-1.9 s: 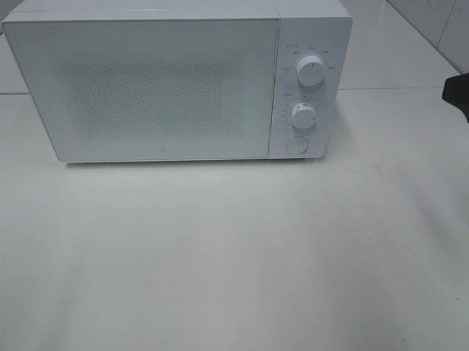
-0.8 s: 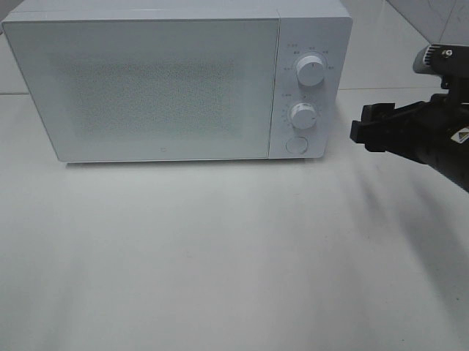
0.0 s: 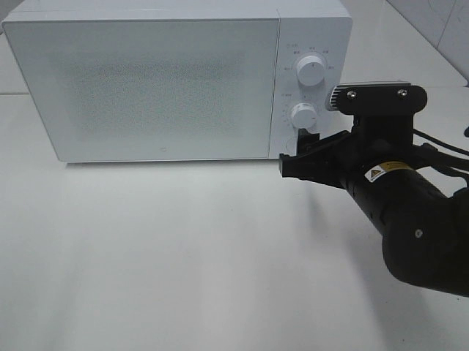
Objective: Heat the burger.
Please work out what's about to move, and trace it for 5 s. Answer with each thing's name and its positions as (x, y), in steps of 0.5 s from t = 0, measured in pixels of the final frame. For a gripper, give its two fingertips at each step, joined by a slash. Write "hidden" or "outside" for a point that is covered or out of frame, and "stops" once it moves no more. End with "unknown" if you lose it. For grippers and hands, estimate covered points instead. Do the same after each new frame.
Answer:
white microwave door: (150, 89) (150, 89) (150, 89) (150, 89) (150, 89) (150, 89) (150, 89) (150, 89) (150, 89) (150, 90) (145, 99)
right gripper: (320, 143)/(324, 143) (318, 144)/(322, 146) (317, 148)/(319, 151) (317, 152)/(317, 156) (312, 151)/(312, 156) (301, 145)/(301, 149) (300, 142)/(300, 147) (296, 144)/(296, 148) stops

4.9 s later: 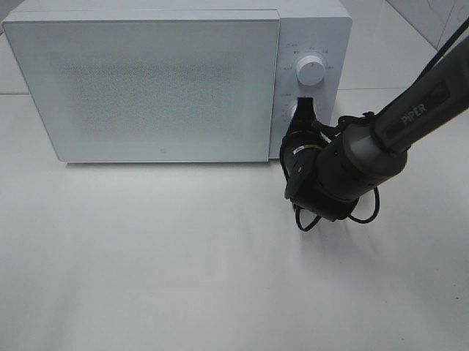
white microwave door: (149, 90) (128, 134) (79, 162) (45, 174) stops
right gripper: (295, 142)/(295, 146) (295, 142)/(295, 146) (298, 140)/(298, 144) (309, 154)/(310, 159) (299, 150)/(302, 153) (293, 155)/(299, 158) (295, 156)/(303, 162) (308, 124)/(321, 142) (292, 112)/(306, 145) (276, 101)/(290, 149) (244, 94)/(258, 145)

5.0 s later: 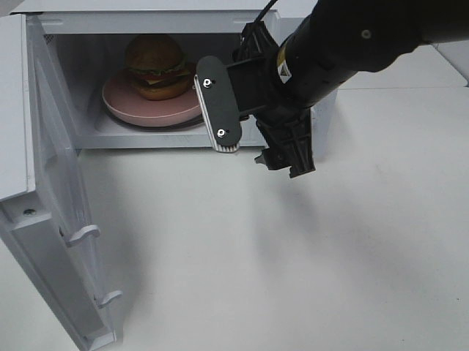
pink plate: (160, 94) (160, 94) (160, 94) (160, 94) (165, 95) (171, 97) (177, 101) (178, 109) (172, 110) (191, 126) (236, 141)
burger: (157, 67) (157, 67) (157, 67) (157, 67) (163, 67) (171, 67) (176, 70) (174, 79) (168, 77) (183, 89) (228, 98)
right gripper: (244, 94)/(258, 145) (211, 95)/(221, 140) (189, 98)/(196, 136) (180, 102)/(186, 133) (181, 107)/(185, 129) (184, 113)/(186, 125) (189, 118)/(191, 127) (195, 125)/(198, 134) (200, 127)/(203, 136) (229, 143)/(232, 153) (284, 162)/(287, 173)

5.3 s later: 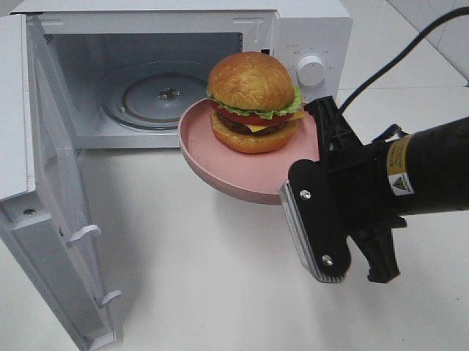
pink plate: (263, 148) (332, 166) (392, 169) (438, 167) (468, 165) hidden hidden hidden (468, 247) stops
burger: (254, 102) (321, 118) hidden hidden hidden hidden hidden hidden hidden hidden hidden
right gripper: (317, 172)/(320, 184) (397, 192)/(400, 204) outside outside outside (468, 235)/(468, 247) (468, 232)/(468, 243) (468, 238)/(467, 249) (468, 244)/(465, 255) (466, 250)/(461, 261) (464, 251)/(454, 265)

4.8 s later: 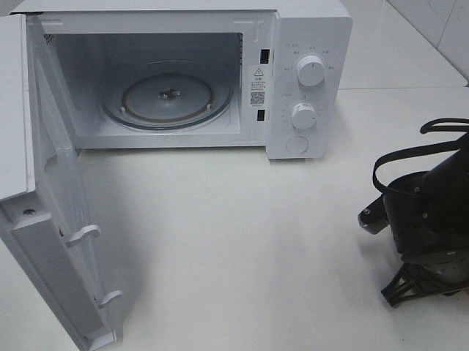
right gripper: (462, 254)/(457, 265) (468, 244)/(449, 265) (468, 230)/(465, 260) outside outside outside outside outside outside outside outside

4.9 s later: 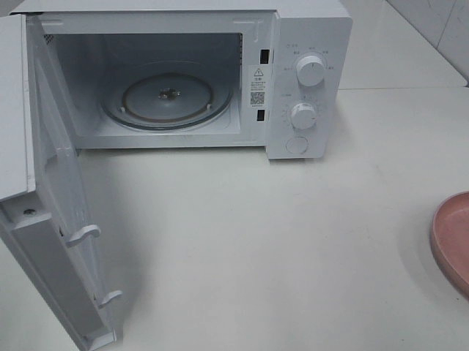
white microwave door: (45, 174) (45, 174) (45, 174) (48, 173) (73, 164) (121, 138) (143, 113) (150, 97) (150, 92) stops
left gripper: outside outside outside outside (21, 127)/(24, 135) (75, 107)/(80, 112) (113, 84)/(119, 88) (154, 68)/(161, 71) (184, 55)/(192, 57) (198, 56)/(206, 58) (195, 62)/(203, 64)

